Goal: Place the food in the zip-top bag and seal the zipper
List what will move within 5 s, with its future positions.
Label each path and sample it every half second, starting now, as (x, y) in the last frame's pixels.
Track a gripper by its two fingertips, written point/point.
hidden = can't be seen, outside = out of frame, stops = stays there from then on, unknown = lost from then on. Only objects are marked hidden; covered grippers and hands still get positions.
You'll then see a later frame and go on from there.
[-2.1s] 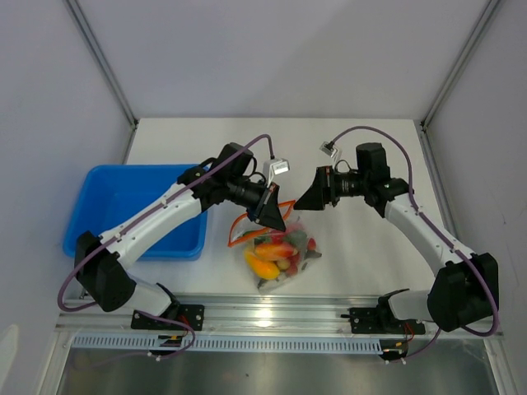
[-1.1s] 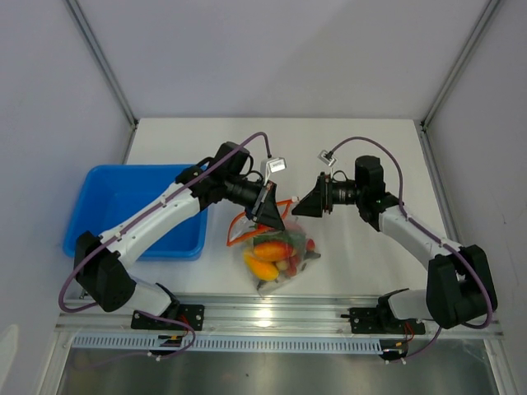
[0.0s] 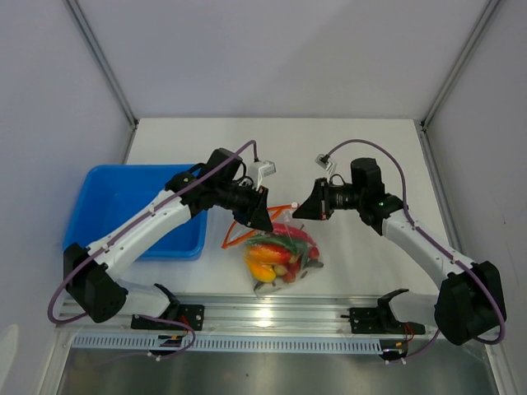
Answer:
clear zip-top bag of toy food with orange zipper: (276, 249) (272, 253) (271, 256) stops
robot's left gripper: (269, 226)/(272, 229) (265, 198)/(280, 209) (283, 203)/(290, 218) (283, 220)/(287, 230) (280, 224)/(280, 224) (280, 227)/(280, 227) (280, 228)/(280, 228) (279, 224)/(284, 231) (288, 217)/(293, 220) stops
robot's right gripper: (292, 215)/(292, 215) (289, 219)/(289, 219) (288, 218)/(288, 218) (288, 219)/(288, 219) (291, 215)/(291, 215) (291, 222)/(295, 218) (288, 221)/(288, 220) (287, 222)/(287, 222) (287, 226)/(287, 226) (288, 225)/(288, 225) (290, 221)/(290, 221)

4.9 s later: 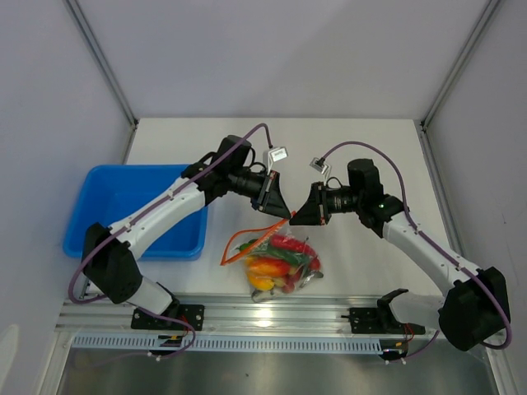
clear zip-top bag of toy food with orange zipper: (274, 258) (275, 258) (275, 258) (275, 258) (275, 258) (278, 254) (284, 244) (288, 239) (289, 235) (295, 220) (306, 204)
robot's left gripper: (291, 217)/(291, 217) (279, 225)/(279, 225) (277, 228)/(277, 228) (277, 228)/(277, 228) (278, 228)/(278, 228) (275, 227)/(275, 227) (263, 236)/(263, 236) (253, 245)/(253, 245) (244, 245)/(252, 250) (215, 213)/(241, 222) (217, 220)/(242, 227)
robot's right gripper: (290, 221)/(290, 221) (290, 217)/(290, 217) (289, 216)/(291, 214) (288, 219)/(289, 217) (286, 219)/(286, 219) (296, 207)/(296, 207) (312, 197)/(312, 197) (317, 195)/(317, 195) (318, 194)/(318, 194) (322, 179)/(322, 179) (345, 168)/(345, 168)

